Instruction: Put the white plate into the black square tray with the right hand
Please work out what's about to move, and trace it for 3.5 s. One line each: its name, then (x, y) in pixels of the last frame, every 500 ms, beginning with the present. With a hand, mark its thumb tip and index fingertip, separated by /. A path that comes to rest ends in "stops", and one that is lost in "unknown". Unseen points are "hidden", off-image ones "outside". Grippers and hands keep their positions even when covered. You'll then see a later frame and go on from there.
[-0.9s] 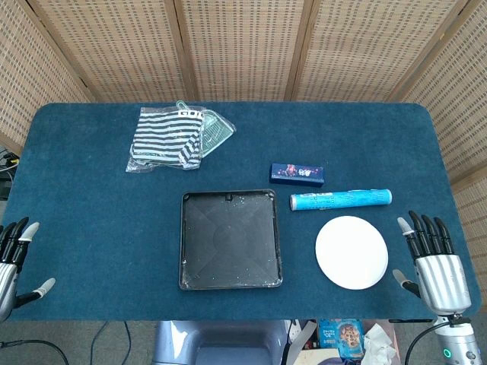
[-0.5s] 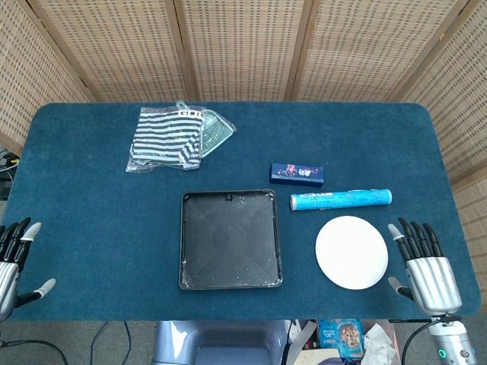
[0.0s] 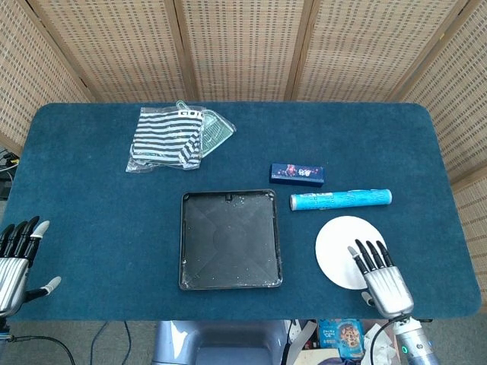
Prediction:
white round plate: (352, 252) (352, 252) (353, 243) (358, 235) (340, 215) (281, 217) (232, 233) (222, 238)
left robot hand: (60, 278)/(48, 221) (59, 278)/(48, 221) (62, 278)/(51, 222) (62, 278)/(52, 222) (61, 276)/(50, 221) (60, 272)/(49, 217) (61, 268)/(50, 213) (62, 266)/(50, 211)
right robot hand: (363, 294)/(349, 248) (347, 292)/(332, 252) (351, 274)/(344, 252) (360, 260)/(356, 243) (355, 248)/(347, 231) (301, 243)/(291, 234) (248, 251)/(238, 247) (243, 245)/(225, 234)

